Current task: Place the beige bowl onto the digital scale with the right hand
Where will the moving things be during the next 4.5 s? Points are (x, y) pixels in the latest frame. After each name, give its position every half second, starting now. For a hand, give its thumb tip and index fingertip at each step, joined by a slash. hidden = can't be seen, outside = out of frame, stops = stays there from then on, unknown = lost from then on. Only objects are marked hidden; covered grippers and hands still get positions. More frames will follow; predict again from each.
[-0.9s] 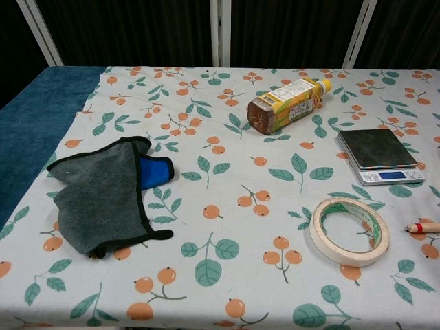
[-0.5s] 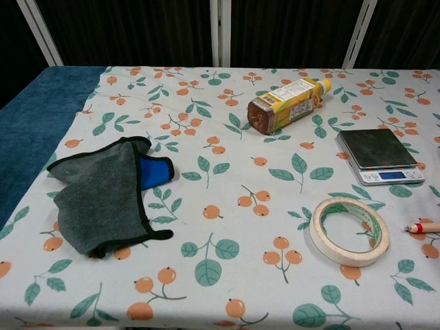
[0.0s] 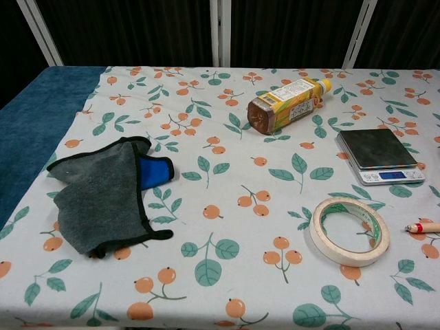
beige bowl: hidden hidden hidden hidden hidden hidden (418, 108) (394, 122) (388, 130) (390, 130)
five-fingered robot hand: outside outside outside outside outside outside (432, 135)/(389, 77) (404, 148)/(359, 93) (398, 155)/(350, 95) (414, 146)/(362, 82)

